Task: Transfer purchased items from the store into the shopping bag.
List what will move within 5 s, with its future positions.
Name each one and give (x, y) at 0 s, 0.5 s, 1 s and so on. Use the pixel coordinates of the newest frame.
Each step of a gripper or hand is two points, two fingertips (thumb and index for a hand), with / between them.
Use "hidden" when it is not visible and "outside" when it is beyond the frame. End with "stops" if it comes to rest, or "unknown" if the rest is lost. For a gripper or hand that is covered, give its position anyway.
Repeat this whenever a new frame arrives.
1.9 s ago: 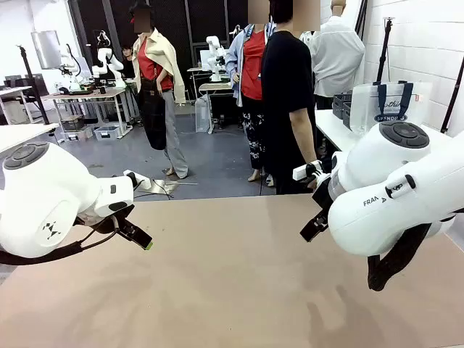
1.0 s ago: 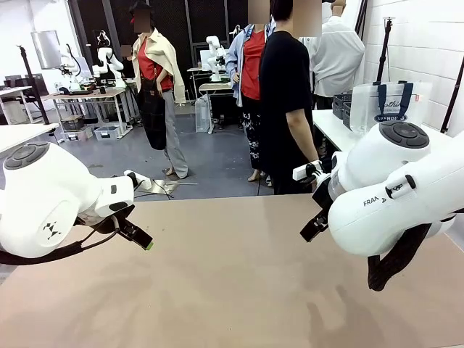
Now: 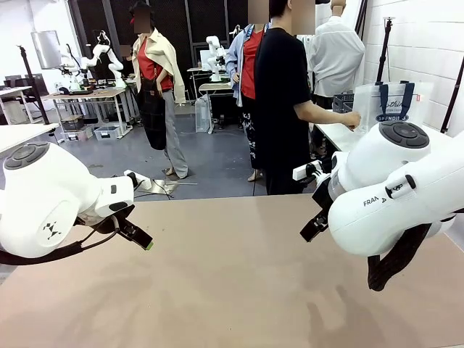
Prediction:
translucent shopping bag with navy handles: (392, 111) (367, 112) (350, 111) (329, 121) (277, 154) (243, 190) (232, 212) (231, 220) stops
hand on the left: (358, 116)/(358, 124) (338, 117)/(342, 123) (322, 118)/(327, 123) (292, 125)/(298, 131) (255, 141)/(255, 150) (234, 163)/(230, 175) (229, 179)/(225, 192) (232, 182)/(228, 194) (248, 179)/(240, 191) (256, 182)/(250, 191) (239, 187)/(233, 196)
hand on the right: outside (323, 128)/(323, 138) (321, 120)/(327, 130) (326, 130)/(332, 143) (290, 161)/(299, 177) (265, 185)/(272, 207) (268, 194)/(274, 215) (296, 189)/(302, 198) (308, 184)/(313, 192) (308, 183)/(313, 191) outside

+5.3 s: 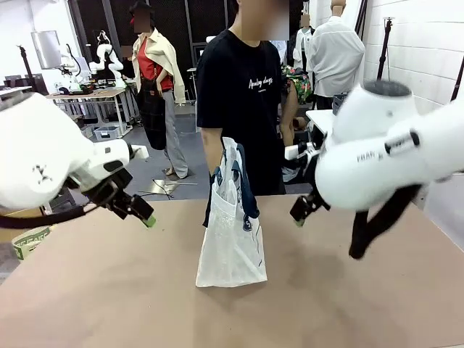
gray plastic basket: hidden hidden hidden hidden (374, 114) (371, 110) (369, 106) (378, 112) (387, 118) (371, 147) (356, 183)
yellow utility knife: hidden hidden hidden hidden hidden hidden hidden hidden hidden (387, 159) (369, 200)
yellow-handled pliers: hidden hidden hidden hidden hidden hidden hidden hidden hidden (379, 173) (369, 205)
hand on the left: (225, 190)/(220, 201) (281, 184)/(275, 195) (314, 181)/(309, 191) outside (348, 129)/(343, 142) (351, 118)/(351, 128) (349, 106)/(357, 115) (350, 106)/(356, 121) (351, 105)/(355, 127) (325, 125)/(325, 149) (307, 150)/(307, 174)
hand on the right: outside outside outside outside (348, 107)/(352, 112) (343, 102)/(349, 106) (334, 97)/(344, 99) outside outside (333, 123)/(339, 130) (332, 147)/(339, 161)
robot's left gripper: (153, 228)/(129, 220) (154, 207)/(129, 199) (151, 210)/(127, 203) (153, 207)/(127, 202) (174, 160)/(144, 162) (186, 157)/(156, 160) (205, 162)/(173, 168) (216, 170)/(184, 176) (217, 169)/(185, 175) (218, 161)/(187, 167) (220, 164)/(189, 172)
robot's right gripper: (325, 213)/(298, 227) (317, 176)/(288, 189) (316, 179)/(288, 192) (311, 177)/(282, 188) (277, 141)/(242, 143) (266, 135)/(231, 136) (272, 151)/(237, 149) (270, 158)/(235, 156) (268, 159)/(233, 156) stops

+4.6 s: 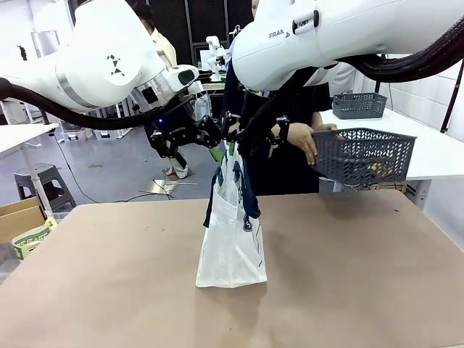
translucent shopping bag with navy handles: (231, 221) (231, 221) (231, 221) (231, 221) (230, 219) (229, 217) (226, 217) (224, 216) (223, 211) (220, 204) (220, 207)
gray plastic basket: (364, 155) (354, 190) (360, 210) (366, 229) stops
brown notebook: hidden (352, 192) (356, 208) (360, 225) (361, 227) (362, 228) (336, 184) (314, 148) (301, 143) (297, 144) (289, 143)
black stapler: hidden hidden hidden hidden hidden hidden hidden (347, 235) (347, 235) (343, 229) (355, 198)
yellow utility knife: (378, 169) (367, 208) (373, 232) (378, 255) (381, 257) (383, 259) (382, 259) (381, 259) (381, 259) (384, 260) (385, 260)
yellow-handled pliers: (379, 173) (366, 213) (370, 239) (374, 265) stops
hand on the left: (315, 132)/(316, 155) (305, 154)/(304, 179) (310, 170)/(308, 193) (314, 185)/(311, 207) (315, 187)/(312, 209) (315, 189)/(312, 211) (306, 157)/(304, 176) (296, 131)/(309, 149) (290, 133)/(295, 144) (282, 133)/(286, 145) (277, 133)/(281, 144)
hand on the right: (334, 127)/(338, 136) (332, 152)/(339, 167) (338, 163)/(345, 179) (344, 175)/(351, 190) (348, 198)/(367, 208) (353, 221)/(384, 227) (330, 174)/(340, 174) (310, 136)/(304, 130) (336, 224)/(362, 238) (344, 222)/(365, 234) (352, 197)/(363, 208)
robot's left gripper: (218, 160)/(187, 167) (221, 167)/(190, 174) (224, 172)/(192, 180) (223, 177)/(193, 183) (216, 182)/(202, 185) (207, 184)/(206, 184) (191, 188)/(190, 188) (177, 189)/(177, 189) (176, 188)/(175, 188) (168, 176)/(167, 176) (173, 184)/(172, 184)
robot's right gripper: (266, 156)/(231, 154) (266, 158)/(231, 155) (267, 170)/(233, 167) (259, 171)/(228, 168) (241, 175)/(228, 173) (241, 180)/(241, 180) (268, 179)/(268, 179) (269, 174)/(269, 174) (267, 171)/(267, 171) (274, 174)/(274, 174) (272, 180)/(272, 180)

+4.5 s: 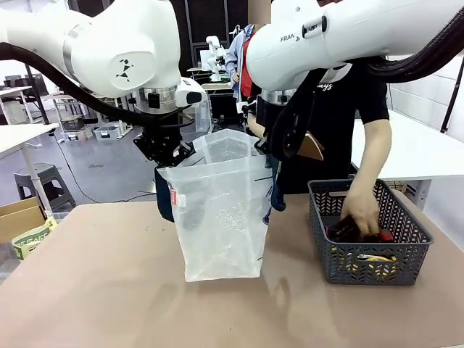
brown notebook: (297, 144) (289, 143) (282, 142) (276, 141) hidden (221, 113) (223, 141) (222, 189) (221, 232) (221, 239) (221, 239)
black stapler: (343, 229) (355, 198) (367, 167) (374, 141) (356, 131) (345, 127) (344, 129) (339, 125) (330, 117) (218, 135) (225, 212)
hand on the left: (282, 133)/(286, 145) (277, 133)/(281, 144) (272, 133)/(276, 144) (268, 134)/(271, 144) (238, 107)/(244, 117) (208, 86)/(218, 90) (207, 114)/(219, 110) (203, 156)/(213, 154) (200, 144)/(201, 151) (205, 111)/(200, 123) (232, 130)/(229, 138)
hand on the right: (344, 222)/(365, 234) (352, 197)/(363, 208) (360, 172)/(362, 182) (364, 150)/(357, 159) (346, 135)/(338, 146) (334, 129)/(328, 141) (333, 129)/(327, 143) (329, 129)/(322, 141) (285, 113)/(284, 121) (224, 111)/(228, 129) (216, 103)/(219, 129)
robot's left gripper: (168, 176)/(167, 176) (173, 184)/(172, 184) stops
robot's right gripper: (274, 174)/(274, 174) (272, 180)/(272, 180) stops

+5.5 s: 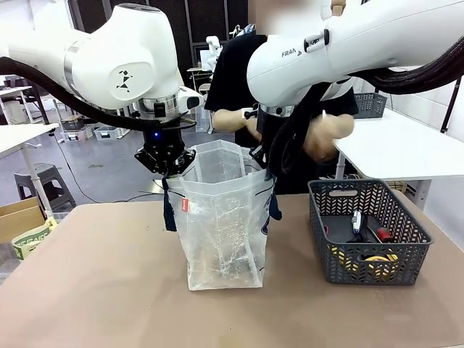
white and blue utility knife: (357, 222) (359, 222) (353, 216) (354, 206) (359, 203) (359, 196) hidden hidden hidden hidden hidden
red-handled screwdriver: (386, 237) (385, 239) (386, 240) (386, 240) (378, 234) (372, 233) stops
yellow utility knife: (388, 260) (387, 260) (388, 260) (390, 259) (390, 257) (389, 242) hidden hidden hidden hidden (229, 212)
small yellowish tape roll: hidden hidden (334, 223) (339, 229) (346, 234) (349, 231) (306, 197) (234, 145) hidden hidden hidden
hand on the left: (270, 136)/(269, 146) (308, 194)/(312, 204) (326, 223)/(341, 222) (327, 232)/(350, 223) (339, 237)/(356, 234) (347, 238)/(358, 239) (305, 206)/(314, 206) (234, 153)/(242, 151) (222, 126)/(231, 128) (225, 105)/(235, 113) (228, 85)/(239, 99)
hand on the right: (307, 144)/(316, 159) (342, 203)/(357, 213) (357, 223)/(376, 233) (362, 219)/(384, 232) (366, 216)/(383, 225) (368, 207)/(382, 212) (337, 174)/(345, 179) (281, 124)/(281, 136) (254, 129)/(255, 142) (233, 147)/(239, 159) (212, 165)/(223, 177)
robot's left gripper: (172, 186)/(171, 186) (169, 183)/(168, 183) (164, 184)/(163, 184) stops

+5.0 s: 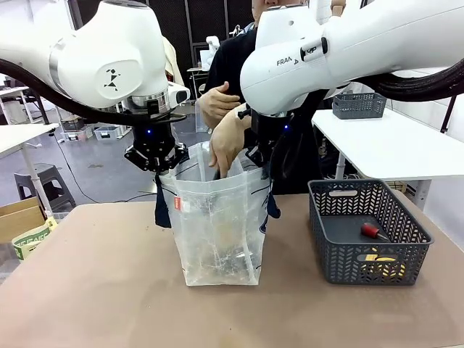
yellow utility knife: (229, 212) (247, 250) (251, 257) stops
yellow-handled pliers: (382, 267) (382, 267) (382, 267) (382, 267) (373, 258) hidden hidden hidden (201, 261) stops
hand on the left: (228, 85)/(239, 99) (260, 127)/(259, 139) (326, 181)/(321, 190) (364, 226)/(352, 234) (364, 239)/(356, 245) (307, 179)/(302, 188) (256, 130)/(254, 141) (234, 121)/(234, 130) (221, 124)/(221, 133) (236, 161)/(231, 172) (240, 169)/(234, 180)
hand on the right: (212, 165)/(223, 177) (290, 150)/(302, 162) (347, 210)/(368, 220) (367, 223)/(382, 230) (373, 236)/(385, 253) (336, 188)/(348, 203) (295, 139)/(303, 154) (264, 114)/(262, 140) (262, 105)/(257, 134) (332, 157)/(338, 167) (333, 183)/(337, 193)

